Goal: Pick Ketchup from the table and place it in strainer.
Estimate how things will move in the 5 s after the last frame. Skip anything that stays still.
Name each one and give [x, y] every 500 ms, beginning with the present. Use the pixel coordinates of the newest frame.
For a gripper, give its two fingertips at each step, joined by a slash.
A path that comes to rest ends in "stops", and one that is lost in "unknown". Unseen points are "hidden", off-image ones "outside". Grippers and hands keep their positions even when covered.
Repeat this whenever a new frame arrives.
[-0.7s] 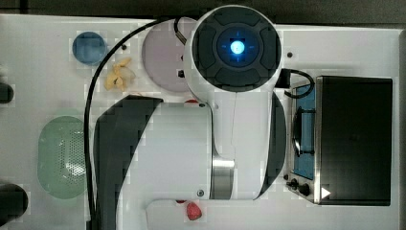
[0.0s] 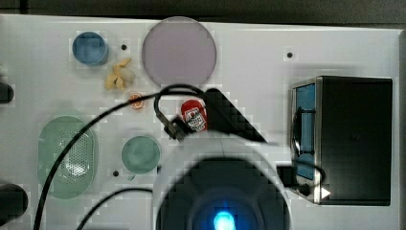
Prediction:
red ketchup bottle: [198, 124] [198, 124] [198, 124] [198, 124] [198, 123] [199, 121] [198, 114] [195, 102] [154, 111] [102, 125] [70, 136]
gripper: [221, 171]/[187, 133] [218, 140]/[186, 122] [219, 133]/[188, 131] [215, 117]/[187, 120] [211, 133]/[185, 137] [206, 133]/[188, 136] [210, 135]/[190, 138] [214, 120]/[189, 123] [174, 120]/[146, 120] [100, 151]/[74, 152] [63, 153]/[38, 153]

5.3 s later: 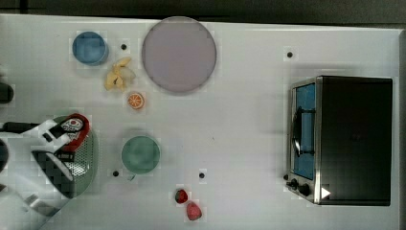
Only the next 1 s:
gripper: [67, 155]/[43, 154] [77, 158]/[46, 153] [85, 147]/[53, 141]

